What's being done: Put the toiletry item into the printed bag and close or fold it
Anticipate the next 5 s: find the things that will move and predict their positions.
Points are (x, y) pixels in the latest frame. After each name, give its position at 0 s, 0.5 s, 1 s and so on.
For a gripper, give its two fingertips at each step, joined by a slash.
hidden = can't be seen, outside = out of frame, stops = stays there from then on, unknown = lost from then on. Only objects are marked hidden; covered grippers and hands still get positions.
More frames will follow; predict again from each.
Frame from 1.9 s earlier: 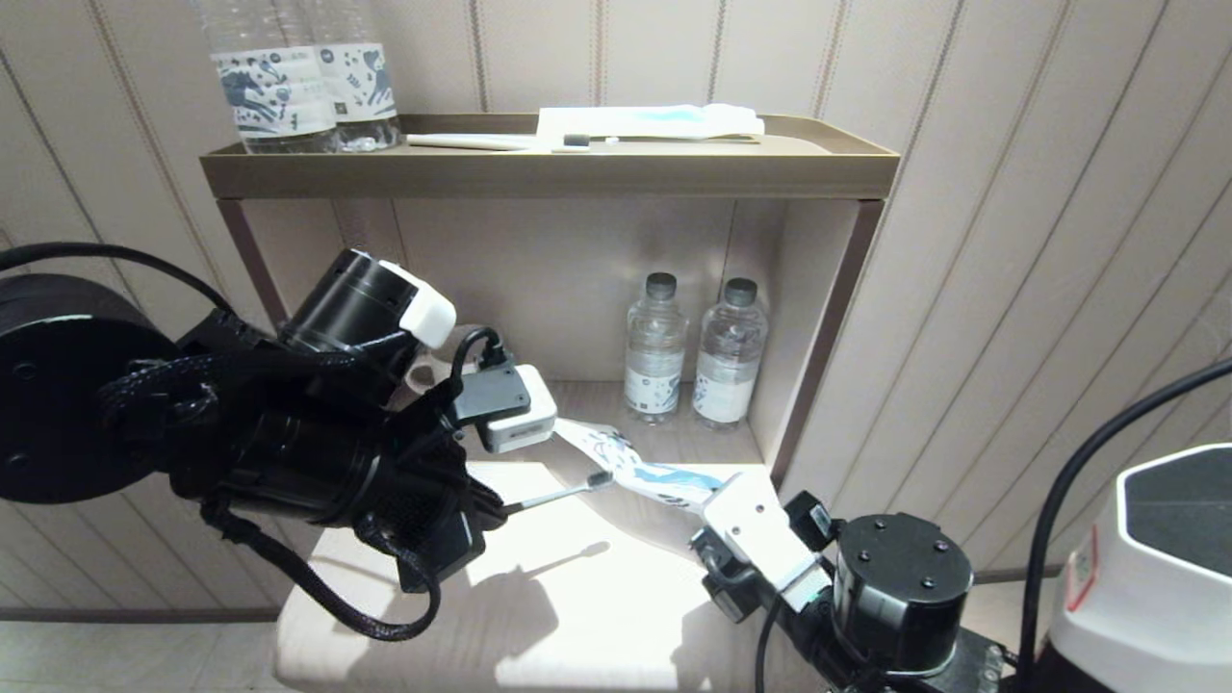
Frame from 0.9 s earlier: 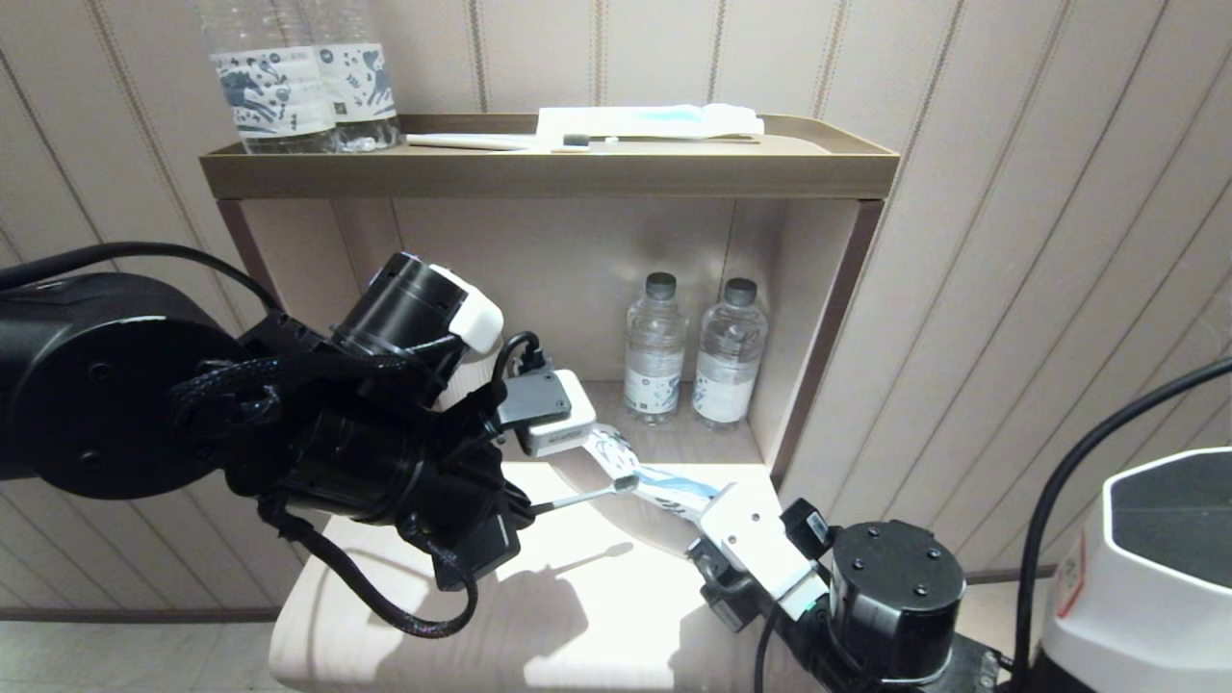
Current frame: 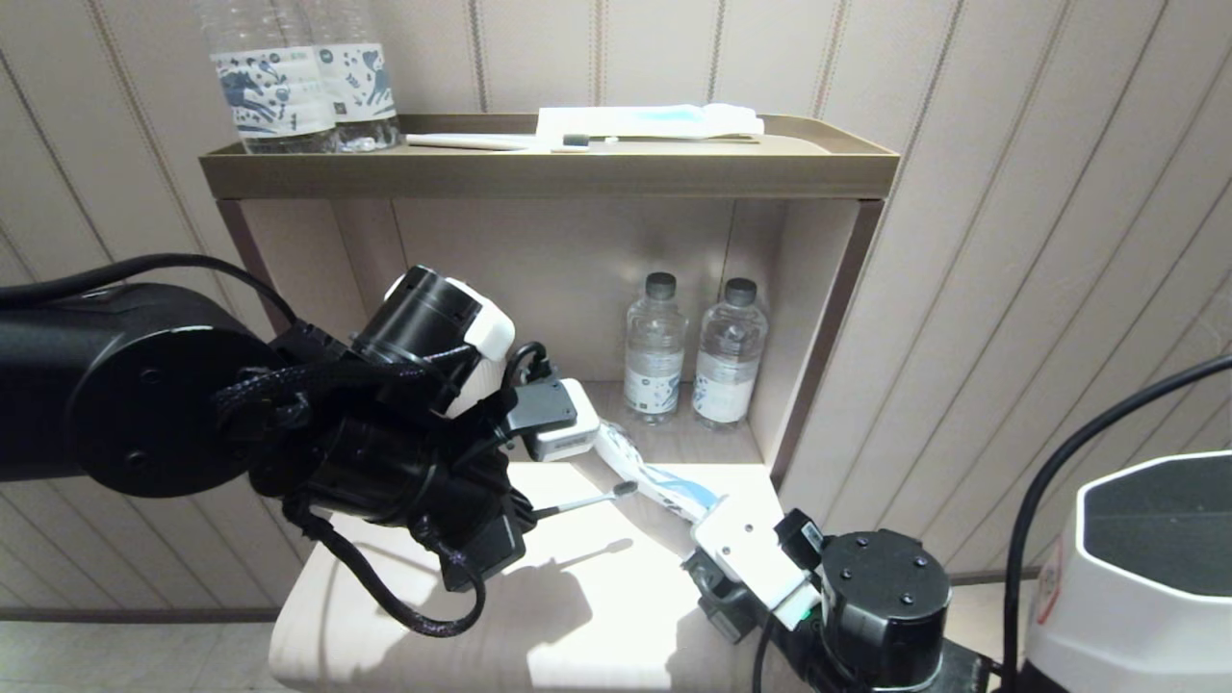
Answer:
toothbrush with dark bristles: (547, 510) (526, 493) (506, 475) (447, 442) (436, 426) (448, 418) (462, 418) (474, 435) (480, 434) (475, 425) (465, 420)
white bag with blue print: (656, 485) (638, 500) (620, 516) (634, 465) (632, 448) (621, 447) (596, 455) (568, 482) (581, 488) (600, 486) (612, 501)
robot's left gripper: (528, 512)/(529, 515) (514, 505)/(515, 507) (487, 478)/(488, 480) (409, 450)/(411, 451) (427, 430)/(428, 432) (445, 419)/(447, 420) (451, 425)/(452, 426) (461, 442)/(462, 444) (467, 448)/(468, 449) (462, 433)/(463, 435) (452, 429)/(453, 430)
robot's right gripper: (707, 514)/(709, 512) (708, 520)/(711, 517) (694, 560)/(697, 557) (702, 519)/(704, 516) (715, 484)/(719, 482) (703, 524)/(707, 521) (694, 518)/(697, 515) (646, 533)/(650, 530) (658, 533)/(661, 530) (691, 537)/(694, 534) (707, 547)/(710, 545)

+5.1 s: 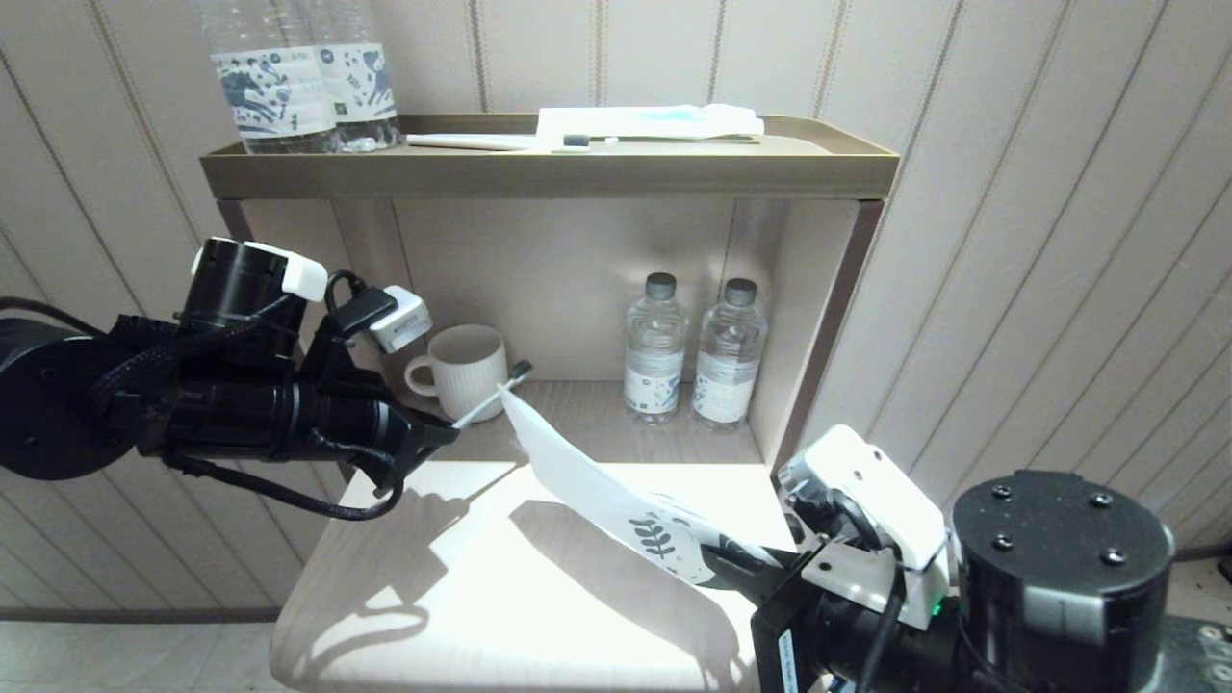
toothbrush with dark bristles: (464, 420) (464, 422) (472, 431) (476, 436) (477, 438) (464, 424) (455, 413) (516, 452) (544, 483) (543, 498) (542, 501)
white bag with blue print: (614, 502) (592, 508) (574, 504) (553, 508) (549, 511) (580, 495) (618, 478) (611, 487) (607, 494) stops
robot's left gripper: (451, 429)/(452, 430) (450, 431)/(451, 432) (457, 439)/(458, 440) (463, 447)/(464, 448) (466, 451)/(467, 452) (452, 431)/(454, 432) (422, 403)/(423, 405) (505, 455)/(506, 457) (521, 488)/(521, 491) (520, 488)/(520, 490) (513, 477)/(514, 481)
robot's right gripper: (706, 548)/(709, 545) (677, 542)/(680, 540) (657, 537)/(660, 534) (631, 526)/(634, 524) (617, 528)/(620, 525) (665, 513)/(668, 510) (711, 497)/(714, 494) (700, 499)/(703, 496) stops

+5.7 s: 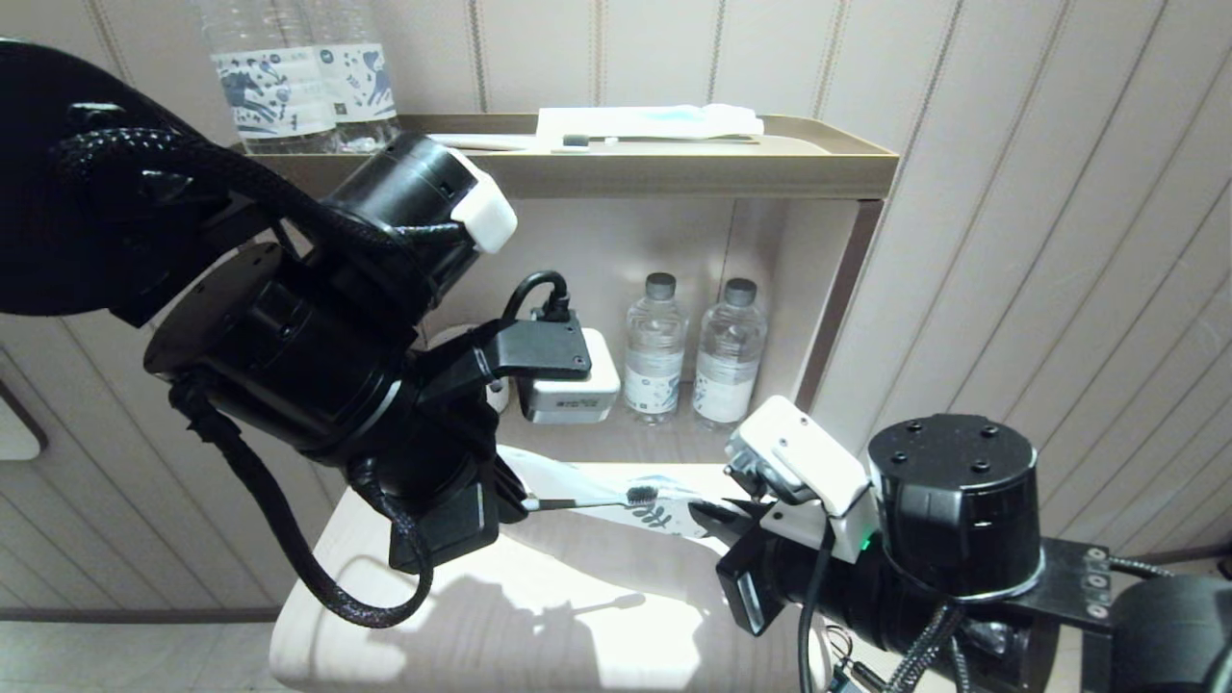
toothbrush with dark bristles: (541, 504) (544, 501) (546, 501) (547, 502) (551, 520) (554, 534) (564, 535) (566, 512) (520, 474) (507, 454) (494, 435)
white bag with blue print: (604, 495) (607, 492) (608, 495) (608, 502) (613, 509) (618, 514) (629, 522) (649, 523) (658, 529) (651, 532) (644, 534)
robot's left gripper: (519, 499)/(519, 502) (526, 504)/(526, 507) (523, 485)/(524, 488) (526, 496)/(526, 499) (530, 513)/(531, 516) (529, 533)/(530, 536) (545, 532)/(545, 535) (551, 510)/(552, 512) (504, 472)/(505, 474) (492, 410)/(493, 412) (487, 415)/(488, 417)
robot's right gripper: (694, 505)/(697, 502) (695, 509)/(698, 506) (695, 510)/(698, 508) (695, 513)/(698, 511) (694, 515)/(697, 513) (691, 514)/(694, 511) (700, 520)/(703, 517) (729, 532)/(732, 529) (747, 561)/(750, 558) (742, 593)/(744, 590) (738, 595)/(740, 592)

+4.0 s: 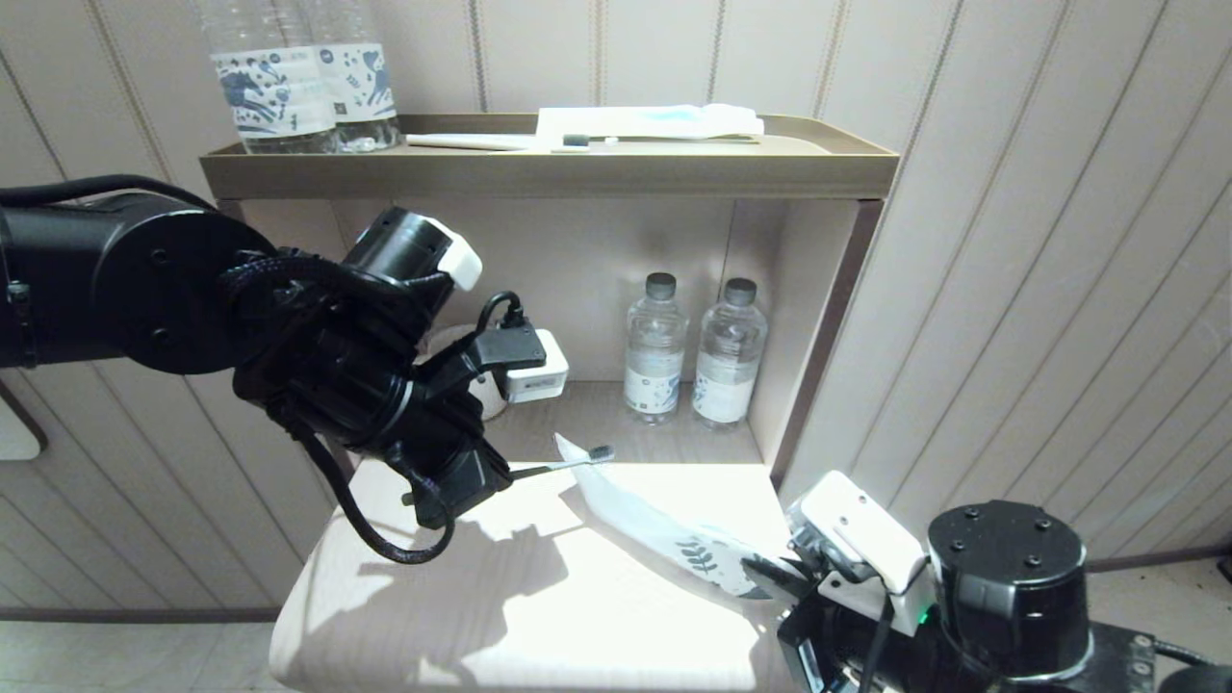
toothbrush with dark bristles: (520, 474) (507, 454) (494, 435) (503, 446) (527, 477) (551, 494) (551, 489) (539, 478) (527, 467) (519, 459) (535, 469)
white bag with blue print: (658, 529) (651, 532) (644, 534) (639, 532) (637, 527) (636, 527) (633, 522) (627, 506) (621, 490) (616, 478) (625, 486)
robot's left gripper: (504, 472)/(505, 474) (492, 410)/(493, 412) (487, 415)/(488, 417) (471, 454)/(472, 456) (516, 477)/(517, 479) (548, 492)/(549, 494) (545, 487)/(546, 489) (524, 470)/(525, 472) (521, 454)/(522, 456) (510, 457)/(511, 459) (538, 462)/(539, 464)
robot's right gripper: (747, 561)/(750, 558) (742, 593)/(744, 590) (738, 595)/(740, 592) (727, 580)/(729, 577) (717, 580)/(719, 577) (708, 577)/(711, 574) (702, 555)/(704, 552) (686, 520)/(689, 518) (691, 496)/(694, 493) (698, 482)/(700, 479) (695, 485)/(697, 483)

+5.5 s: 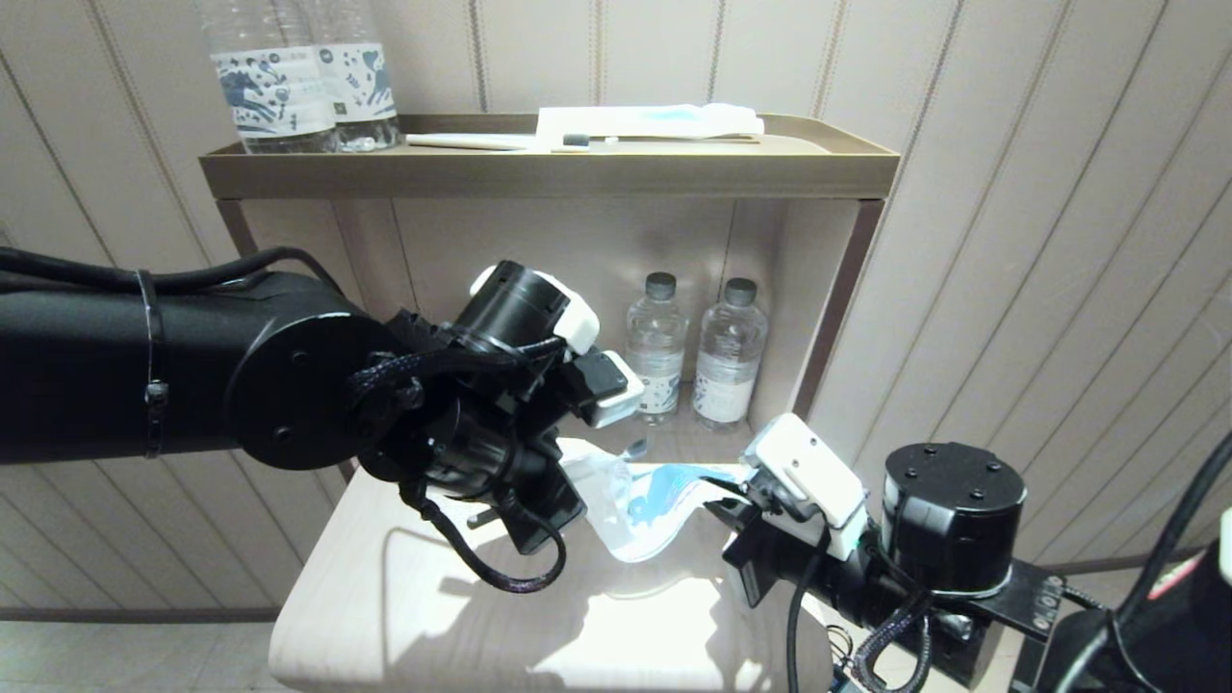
toothbrush with dark bristles: (560, 485) (537, 469) (449, 435) (411, 406) (479, 438) (500, 459) (512, 479) (523, 474) (519, 468) (508, 469) (515, 478)
white bag with blue print: (643, 500) (636, 493) (616, 472) (625, 464) (631, 457) (631, 456) (631, 456) (633, 454) (632, 449) (630, 458) (631, 460)
robot's left gripper: (557, 479)/(559, 481) (530, 462)/(532, 464) (445, 431)/(446, 433) (402, 403)/(403, 406) (473, 430)/(474, 433) (487, 473)/(488, 476) (507, 475)/(508, 478) (519, 466)/(520, 468) (521, 461)/(521, 464) (506, 458)/(507, 461) (513, 471)/(514, 474)
robot's right gripper: (696, 485)/(699, 483) (700, 482)/(702, 480) (704, 477)/(707, 474) (710, 470)/(713, 467) stops

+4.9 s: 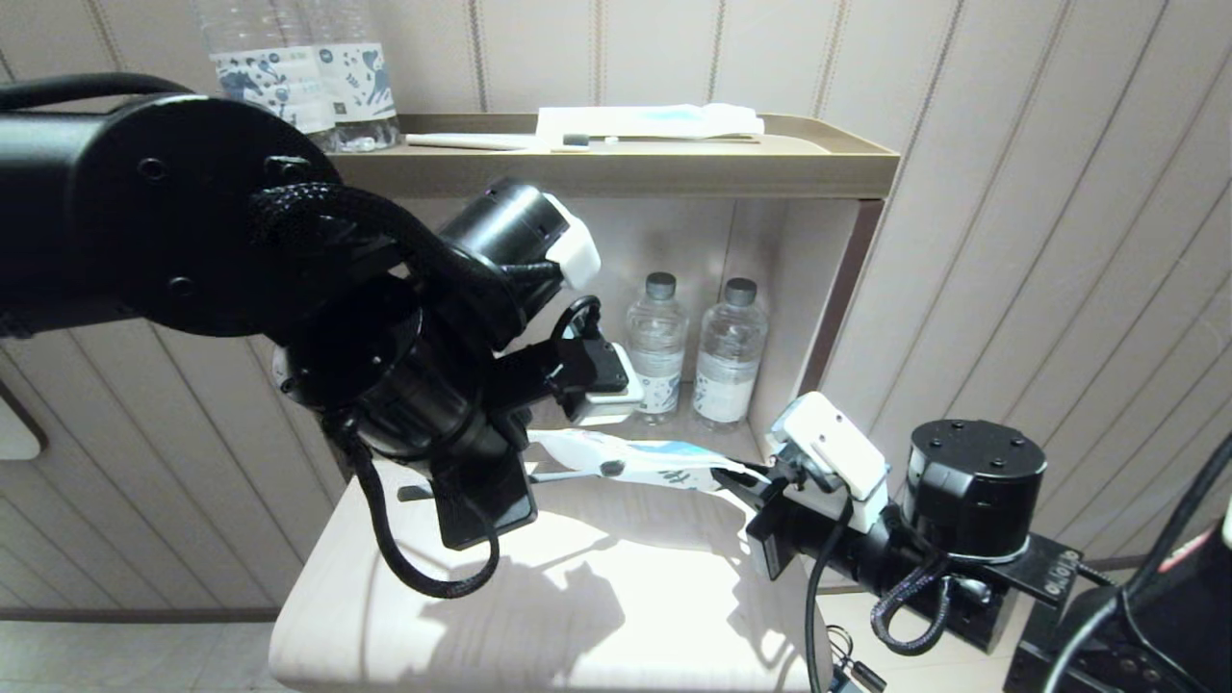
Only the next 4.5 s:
toothbrush with dark bristles: (516, 481) (509, 460) (516, 458) (525, 480) (530, 496) (475, 482) (418, 489) (432, 463) (447, 436) (457, 397)
white bag with blue print: (631, 460) (630, 462) (631, 468) (634, 475) (638, 486) (646, 478) (651, 466) (654, 427) (657, 387) (655, 371)
robot's left gripper: (512, 472)/(512, 474) (505, 449)/(506, 452) (513, 449)/(514, 452) (518, 474)/(519, 477) (539, 493)/(539, 495) (462, 472)/(463, 475) (407, 484)/(407, 487) (414, 469)/(415, 472) (439, 440)/(441, 443) (453, 381)/(455, 384)
robot's right gripper: (715, 466)/(717, 463) (715, 466)/(717, 463) (715, 471)/(717, 468) (714, 472)/(717, 470) (711, 488)/(713, 485) (733, 499)/(735, 497) (723, 538)/(725, 535) (722, 526)/(724, 523) (737, 433)/(740, 430) (737, 431)/(740, 427)

